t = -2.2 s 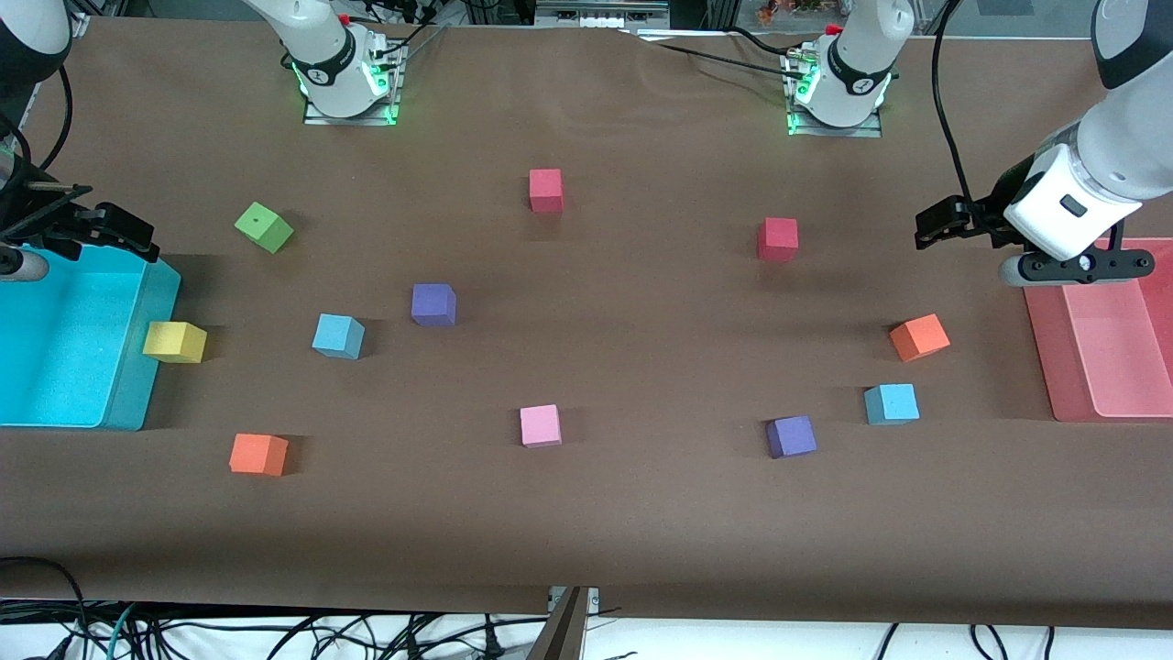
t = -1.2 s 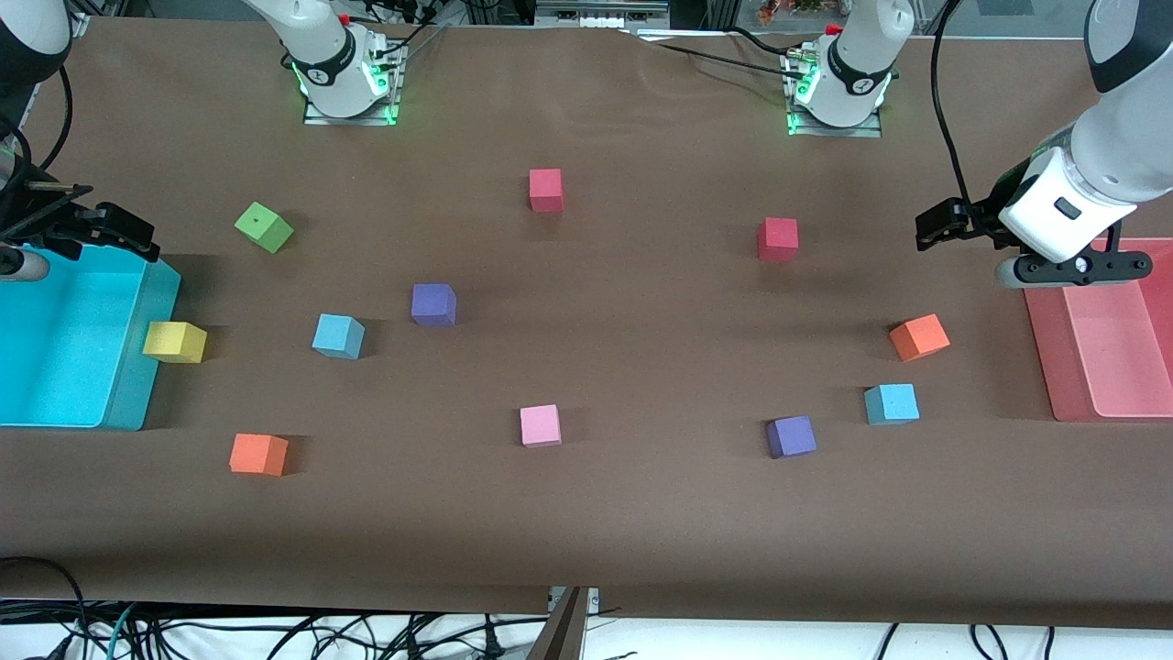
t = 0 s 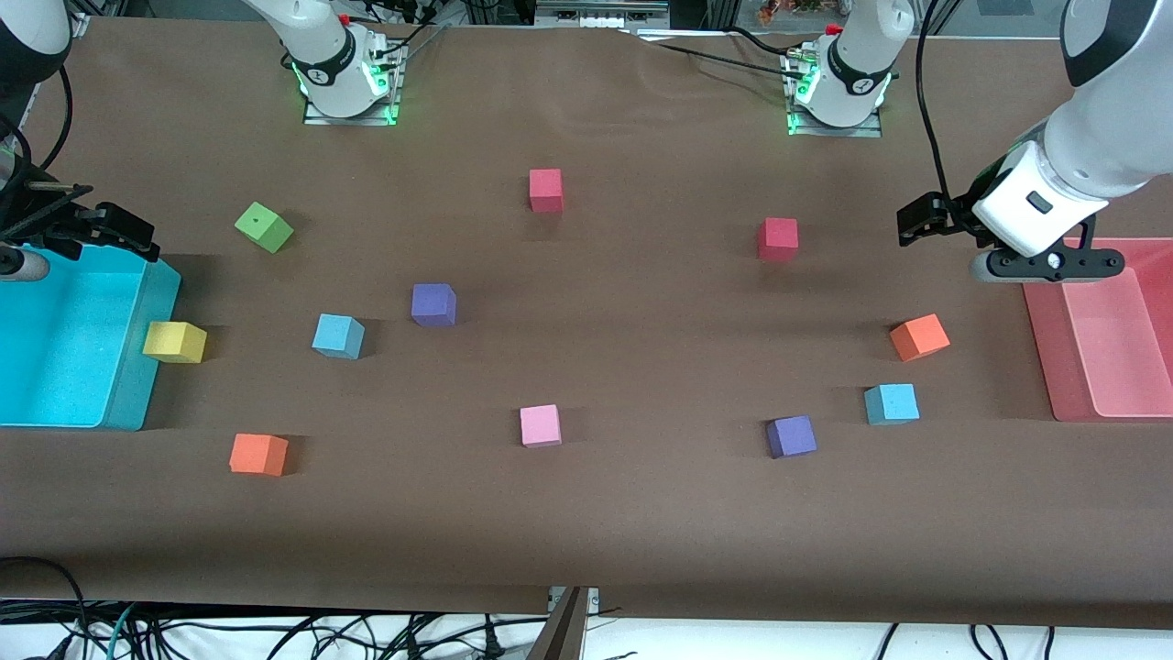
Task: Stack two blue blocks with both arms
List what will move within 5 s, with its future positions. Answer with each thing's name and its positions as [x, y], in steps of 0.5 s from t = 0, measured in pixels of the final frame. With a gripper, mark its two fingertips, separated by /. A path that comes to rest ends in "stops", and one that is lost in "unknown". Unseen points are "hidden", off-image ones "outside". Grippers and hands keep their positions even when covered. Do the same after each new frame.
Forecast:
robot's left gripper: [904, 238]/[975, 238] [904, 237]/[974, 238] [906, 238]/[976, 238] [907, 238]/[978, 238] [909, 239]/[980, 239] [913, 240]/[983, 240] [915, 248]/[985, 247] [929, 258]/[996, 254] [948, 260]/[1014, 253] stops
robot's right gripper: [83, 254]/[153, 256] [83, 254]/[153, 256] [83, 254]/[153, 256] [83, 254]/[153, 256] [83, 254]/[153, 256] [83, 254]/[153, 256] [83, 254]/[153, 256] [83, 254]/[153, 256] [110, 262]/[179, 261] [236, 302]/[297, 295] [296, 340]/[348, 335]

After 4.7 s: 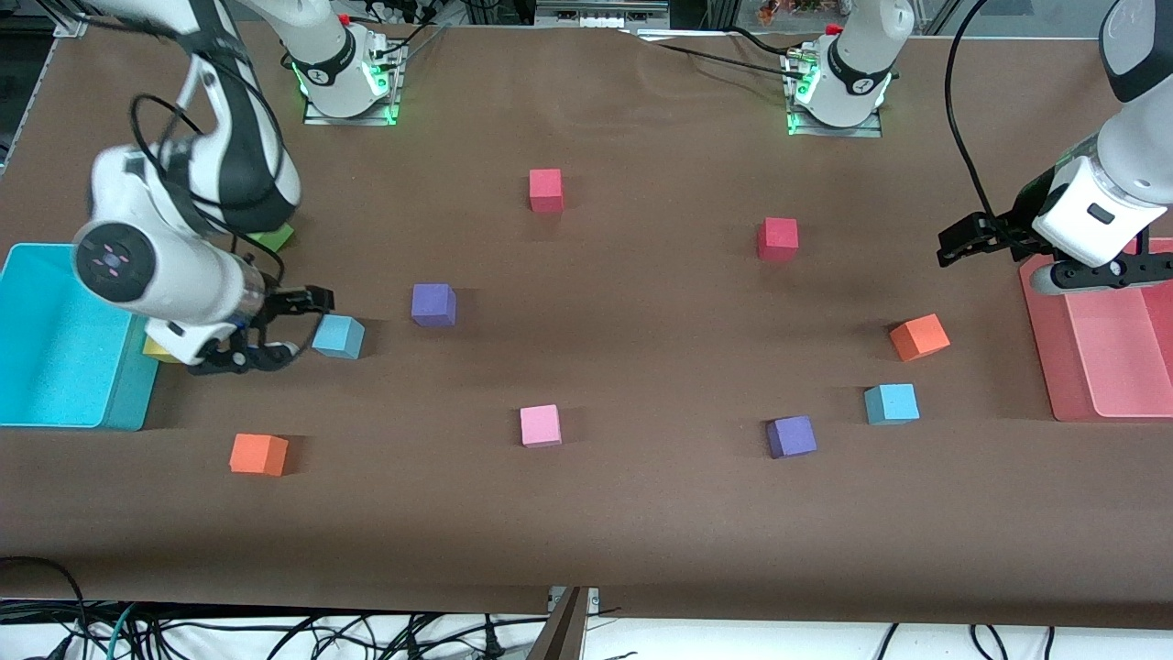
light blue block: [337, 335] [337, 335] [337, 335] [337, 335] [337, 336] [346, 340] [445, 331] [557, 319] [597, 311] stops
robot's right gripper: [265, 316]/[323, 310] [303, 338]/[354, 335] [306, 339]/[354, 338] [304, 339]/[351, 339] [316, 339]/[349, 339] [321, 344]/[350, 344] [416, 327]/[446, 325] [547, 311]/[576, 309] [580, 307]/[607, 304] [585, 303]/[613, 301] [580, 310]/[628, 306]

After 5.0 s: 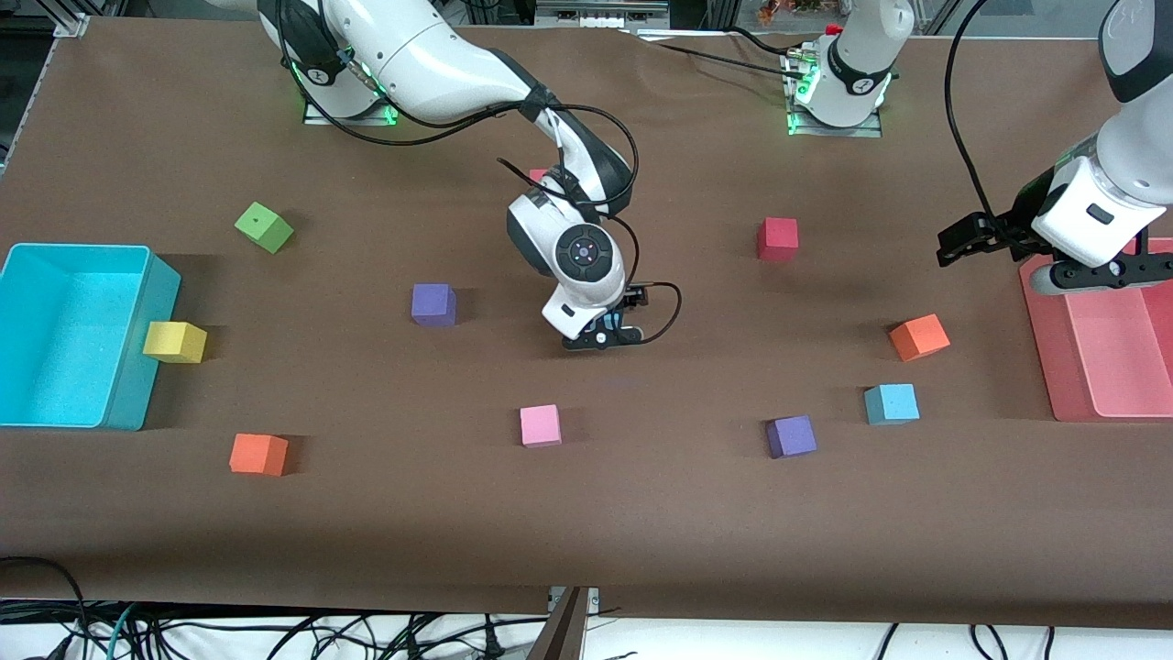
light blue block: [891, 403] [891, 403] [891, 403] [891, 403] [891, 403] [891, 403] [891, 403] [891, 403] [891, 403] [891, 403] [872, 381]
robot's left gripper: [942, 259]/[1009, 253] [942, 258]/[1009, 253] [939, 258]/[1006, 253] [943, 259]/[1010, 253] [921, 281]/[983, 274] [897, 305]/[956, 300] [888, 366]/[939, 361] [889, 398]/[941, 395] [878, 405]/[929, 403] [873, 405]/[921, 403] [883, 406]/[912, 405]
robot's right gripper: [580, 310]/[628, 306] [580, 310]/[629, 305] [562, 310]/[613, 297] [558, 340]/[604, 316] [552, 337]/[584, 299] [545, 325]/[561, 277] [555, 329]/[567, 282] [570, 327]/[580, 281] stops

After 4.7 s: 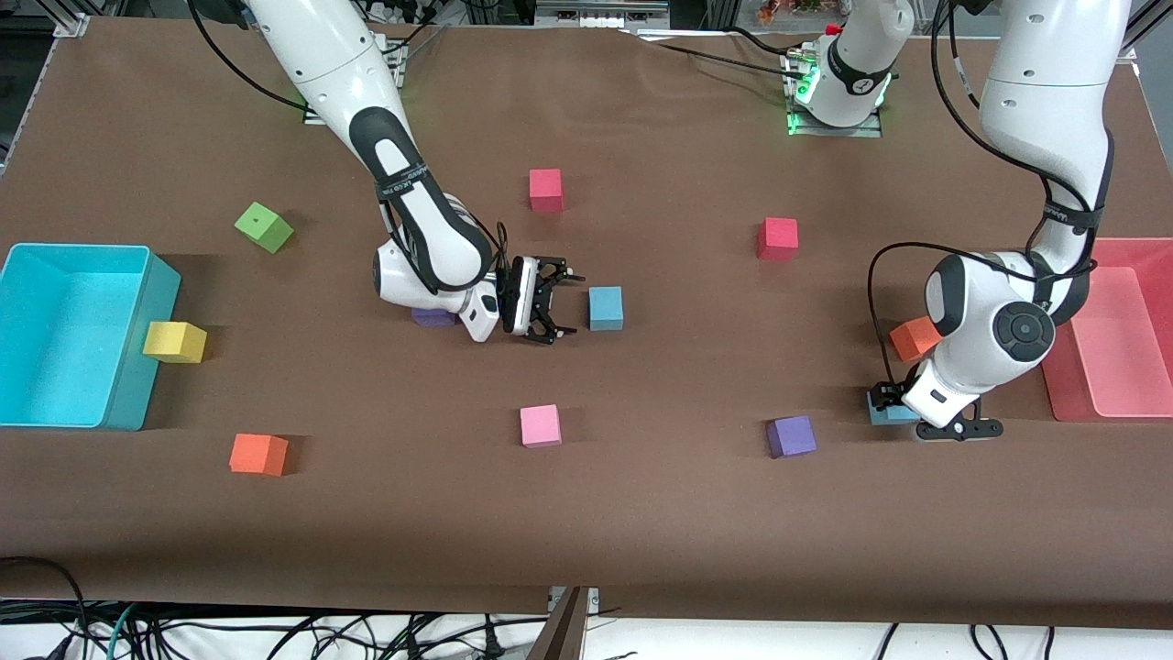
light blue block: [891, 403] [856, 363] [819, 322] [714, 283] [618, 288] hidden hidden hidden hidden hidden hidden
robot's left gripper: [878, 405]/[916, 403] [889, 400]/[917, 402] [809, 315]/[842, 317] [701, 273]/[731, 273] [615, 289]/[643, 286] [588, 292]/[615, 288] [593, 296]/[620, 293] [593, 296]/[620, 293] [592, 295]/[619, 292] [580, 296]/[629, 292] [597, 312]/[648, 305]

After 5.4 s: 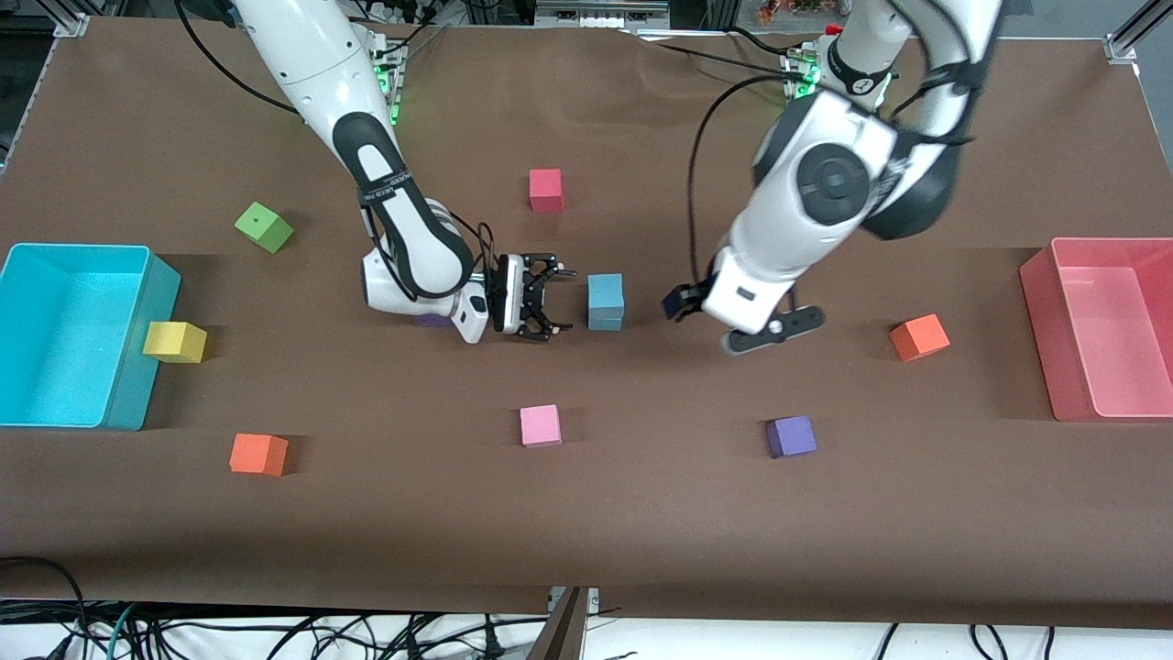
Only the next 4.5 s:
robot's left gripper: [675, 314]/[729, 298] [819, 242]/[885, 238] [911, 227]/[983, 230] [926, 216]/[998, 220] [938, 201]/[1011, 207] [939, 199]/[1013, 205] stops
robot's right gripper: [571, 323]/[575, 276] [498, 308]/[493, 257] [395, 281]/[395, 228] [323, 284]/[353, 240] [278, 278]/[337, 260] [160, 283]/[226, 284] [68, 245]/[143, 251] [74, 246]/[147, 251] [90, 247]/[161, 252] [95, 241]/[164, 246]

